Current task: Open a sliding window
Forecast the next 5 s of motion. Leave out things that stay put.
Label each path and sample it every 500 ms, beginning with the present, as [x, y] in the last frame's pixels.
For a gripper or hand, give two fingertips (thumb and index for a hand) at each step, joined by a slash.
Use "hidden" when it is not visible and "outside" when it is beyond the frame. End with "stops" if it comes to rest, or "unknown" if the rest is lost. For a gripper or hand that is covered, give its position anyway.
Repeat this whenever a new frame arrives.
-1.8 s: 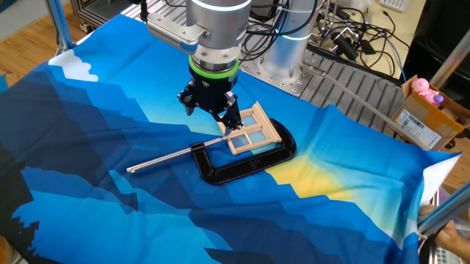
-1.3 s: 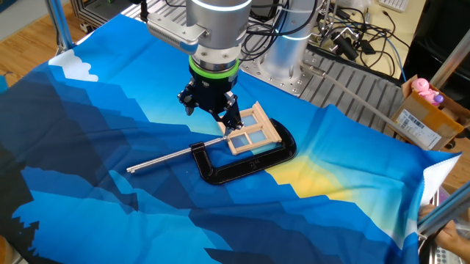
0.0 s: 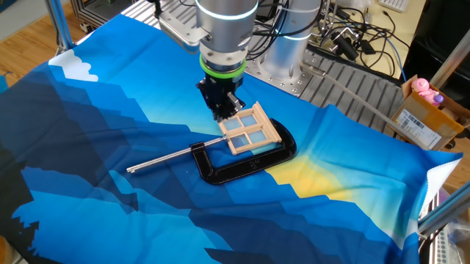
gripper: [221, 121]/[217, 118] [218, 121]/[218, 121] [219, 121]/[219, 121] [217, 122]/[217, 122] [218, 122]/[218, 122] [218, 121]/[218, 121] [220, 119]/[220, 119] [227, 117]/[227, 117] [232, 116]/[232, 116] stops

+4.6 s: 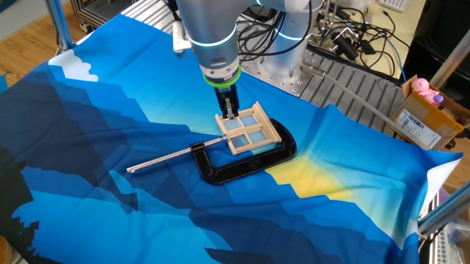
gripper: [233, 118]/[233, 118] [233, 118]/[233, 118] [233, 119]/[233, 119] [232, 119]/[232, 119] [233, 119]/[233, 119] [233, 123]/[233, 123] [235, 125]/[235, 125] [235, 127]/[235, 127] stops

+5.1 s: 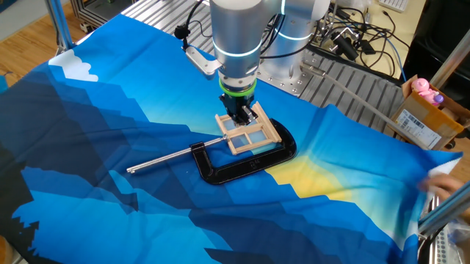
hand on the left: outside outside outside outside outside [383, 194]/[359, 193] [384, 192]/[362, 189] [386, 191]/[367, 182] stops
hand on the right: [431, 191]/[419, 186] [395, 192]/[387, 189] [388, 192]/[380, 190] [384, 195]/[374, 190] [377, 200]/[364, 190] [370, 205]/[353, 191] [371, 208]/[351, 202] [377, 210]/[355, 222] stops

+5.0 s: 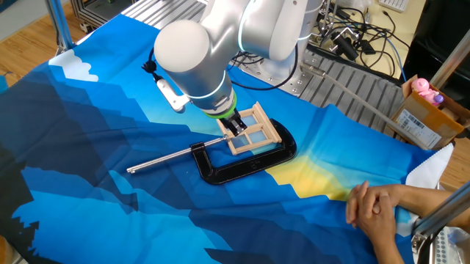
hand on the left: [383, 191]/[366, 183] [383, 191]/[366, 183] [383, 192]/[366, 183] [382, 192]/[366, 183] [382, 192]/[366, 183] [382, 192]/[366, 183] [382, 192]/[366, 183] [382, 192]/[366, 183] [382, 192]/[366, 183] [381, 192]/[350, 180] [372, 194]/[342, 189]
hand on the right: [375, 210]/[354, 222] [375, 210]/[354, 222] [375, 211]/[354, 222] [374, 211]/[354, 223] [374, 211]/[355, 223] [374, 211]/[355, 223] [374, 211]/[355, 223] [374, 211]/[355, 223] [374, 211]/[355, 223] [372, 210]/[351, 210] [350, 196]/[332, 192]
gripper: [236, 128]/[236, 128] [238, 128]/[238, 128] [238, 128]/[238, 128] [237, 128]/[237, 128] [239, 128]/[239, 128] [240, 128]/[240, 128] [240, 127]/[240, 127] [239, 127]/[239, 127] [234, 121]/[234, 121] [222, 105]/[222, 105] [220, 103]/[220, 103]

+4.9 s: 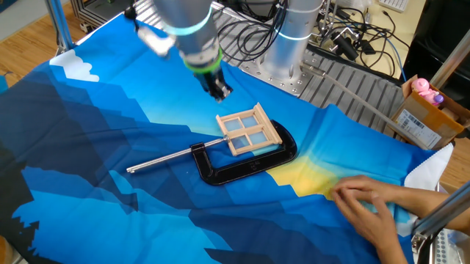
small wooden sliding window: [249, 130] [249, 130] [249, 130] [249, 130] [243, 130] [239, 135] [217, 158] stops
black C-clamp: [225, 156] [225, 156] [225, 156] [225, 156] [223, 160] [220, 168] [206, 197] stops
hand on the left: [374, 194]/[343, 188] [363, 198]/[340, 193] [320, 188]/[298, 180] [269, 174]/[246, 161] [257, 174]/[237, 160] [255, 180]/[237, 166] [244, 204]/[225, 194] [244, 208]/[223, 196] [301, 209]/[284, 197] [372, 208]/[360, 198] [373, 208]/[362, 198]
hand on the right: [350, 195]/[332, 191] [352, 201]/[334, 195] [350, 207]/[331, 196] [346, 212]/[327, 197] [344, 213]/[321, 193] [305, 150]/[292, 131] [295, 134]/[286, 115] [295, 134]/[288, 114] [322, 158]/[316, 146] [356, 189]/[351, 186] [356, 189]/[351, 186]
gripper: [219, 101]/[219, 101] [224, 111]/[224, 111] [225, 115]/[225, 115] [226, 115]/[226, 115] [225, 115]/[225, 115] [225, 115]/[225, 115] [225, 115]/[225, 115] [225, 116]/[225, 116] [226, 117]/[226, 117] [225, 114]/[225, 114] [225, 113]/[225, 113]

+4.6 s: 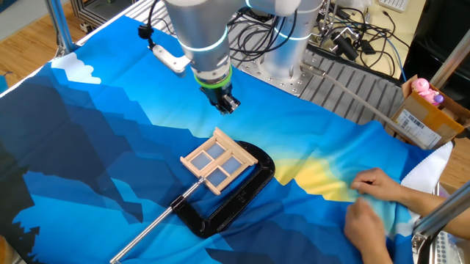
gripper: [225, 114]/[225, 114] [225, 113]/[225, 113] [224, 113]/[224, 113] [223, 113]/[223, 113] [208, 131]/[208, 131] [203, 141]/[203, 141] [201, 146]/[201, 146] [205, 149]/[205, 149] [208, 150]/[208, 150] [208, 153]/[208, 153] [207, 155]/[207, 155]

